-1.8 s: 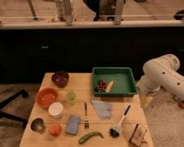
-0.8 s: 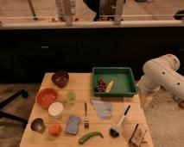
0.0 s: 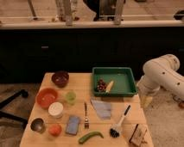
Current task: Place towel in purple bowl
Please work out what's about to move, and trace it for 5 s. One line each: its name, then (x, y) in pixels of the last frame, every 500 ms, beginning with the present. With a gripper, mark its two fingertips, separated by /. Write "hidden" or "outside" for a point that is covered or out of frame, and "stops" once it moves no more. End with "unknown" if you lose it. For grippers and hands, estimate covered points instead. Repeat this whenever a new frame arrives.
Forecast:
robot's right gripper: (142, 108)/(136, 87) (142, 108)/(136, 87) (142, 108)/(136, 87) (142, 108)/(136, 87) (142, 108)/(136, 87) (142, 108)/(136, 87) (135, 111)/(134, 91) (129, 112)/(133, 93) (126, 112)/(132, 94) (120, 113)/(129, 96) (113, 112)/(127, 100)

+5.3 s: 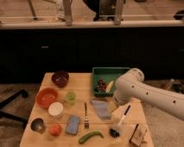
light blue towel: (102, 108) (102, 108) (102, 108) (102, 108) (102, 108) (101, 109) (99, 109) (102, 107) (106, 103) (105, 98) (102, 91)
robot's right gripper: (109, 112)/(124, 101) (101, 114)/(116, 102) (96, 114)/(110, 101) (95, 116)/(108, 104) (97, 116)/(108, 105) (101, 112)/(105, 108) (103, 110)/(104, 110) (105, 109)/(105, 108) (110, 105)/(111, 105) (111, 100)/(112, 99) (108, 93)/(109, 92)

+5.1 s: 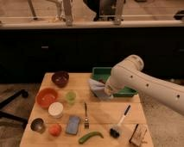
light blue towel: (101, 90) (101, 88) (102, 86) (100, 84) (92, 80) (89, 78) (82, 75) (74, 76) (71, 76) (71, 75) (67, 73)
robot's right gripper: (107, 92)/(108, 91) (106, 90)/(107, 89) (107, 90)/(107, 89) (104, 86)/(105, 85) (97, 82)/(98, 81) (94, 80)/(95, 79) (87, 77)/(88, 76) (78, 77)/(79, 76) (77, 77)/(77, 76) (77, 77)/(77, 76) (72, 73)/(73, 72)

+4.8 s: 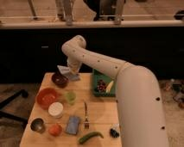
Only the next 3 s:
light blue towel: (69, 73) (65, 72) (59, 73) (55, 73) (55, 74) stops
robot's right gripper: (74, 74)/(75, 73) (70, 73)/(71, 72) (64, 73)/(65, 72) (60, 73)/(61, 72) (59, 74)/(60, 73) stops

